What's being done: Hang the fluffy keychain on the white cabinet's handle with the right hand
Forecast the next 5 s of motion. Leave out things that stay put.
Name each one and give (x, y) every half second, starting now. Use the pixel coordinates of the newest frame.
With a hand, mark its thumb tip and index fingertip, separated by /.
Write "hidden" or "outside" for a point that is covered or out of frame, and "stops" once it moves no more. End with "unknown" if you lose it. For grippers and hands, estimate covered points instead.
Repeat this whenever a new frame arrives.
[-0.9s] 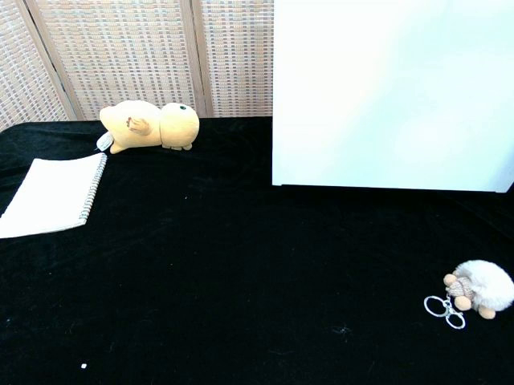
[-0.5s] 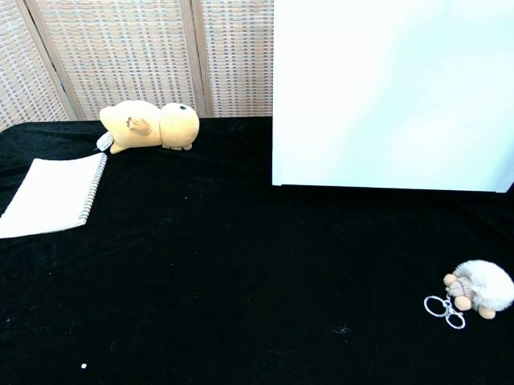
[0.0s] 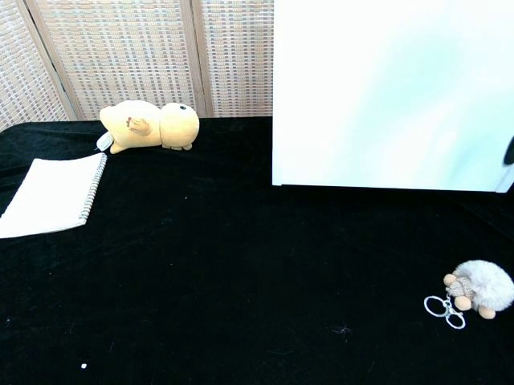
fluffy plush keychain: (479, 290) (479, 290) (479, 290) (479, 290) (479, 290) (479, 290) (479, 290) (479, 290) (473, 292) (410, 275) (434, 192)
right robot hand: (512, 191)/(508, 162) (461, 263)/(438, 243) (433, 289)/(418, 274) (428, 301)/(420, 290) (430, 300)/(425, 292) (428, 299)/(424, 293) (427, 302)/(422, 296) (426, 300)/(424, 296) (419, 288)/(418, 283) (411, 234)/(410, 229) (448, 127)/(446, 121)

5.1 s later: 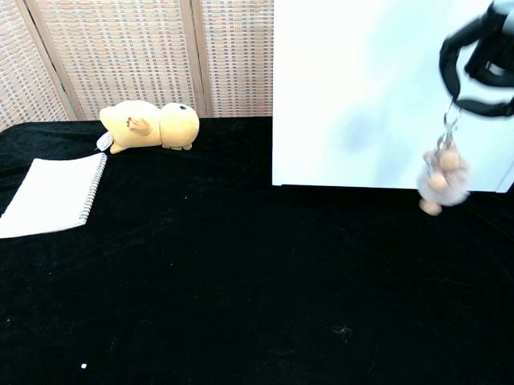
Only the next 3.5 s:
fluffy plush keychain: (443, 172) (490, 55) (457, 43) (447, 43) (449, 46) (454, 39) (435, 62) (433, 63)

